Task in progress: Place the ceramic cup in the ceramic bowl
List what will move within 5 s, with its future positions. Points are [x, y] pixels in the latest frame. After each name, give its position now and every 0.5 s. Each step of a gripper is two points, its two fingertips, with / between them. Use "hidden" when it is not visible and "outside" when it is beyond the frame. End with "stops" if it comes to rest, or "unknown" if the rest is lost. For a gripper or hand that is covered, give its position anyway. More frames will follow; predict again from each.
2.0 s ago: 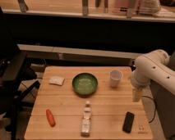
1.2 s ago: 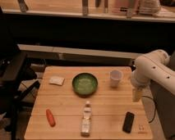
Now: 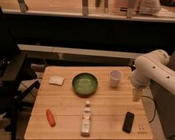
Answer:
robot's right gripper: [135, 101]/[130, 81] [130, 94]/[125, 76] [127, 93]/[122, 75] [125, 91]/[120, 74] [124, 90]/[119, 74] [123, 90]/[118, 74] [122, 90]/[117, 74] [121, 90]/[116, 75] [121, 90]/[116, 75] [118, 86]/[115, 79] [116, 81]/[115, 80]

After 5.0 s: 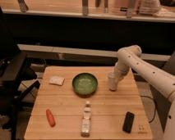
pale lavender cup: [113, 81] [106, 77] [100, 75] [96, 75] [92, 77] [91, 77] [89, 78] stops
robot's right gripper: [116, 81]/[115, 80] [109, 78]/[109, 77] [103, 77]/[102, 76] [99, 78]/[98, 77] [96, 78]/[95, 77] [94, 79]/[93, 78] [93, 79]/[92, 78] [93, 79]/[92, 78] stops

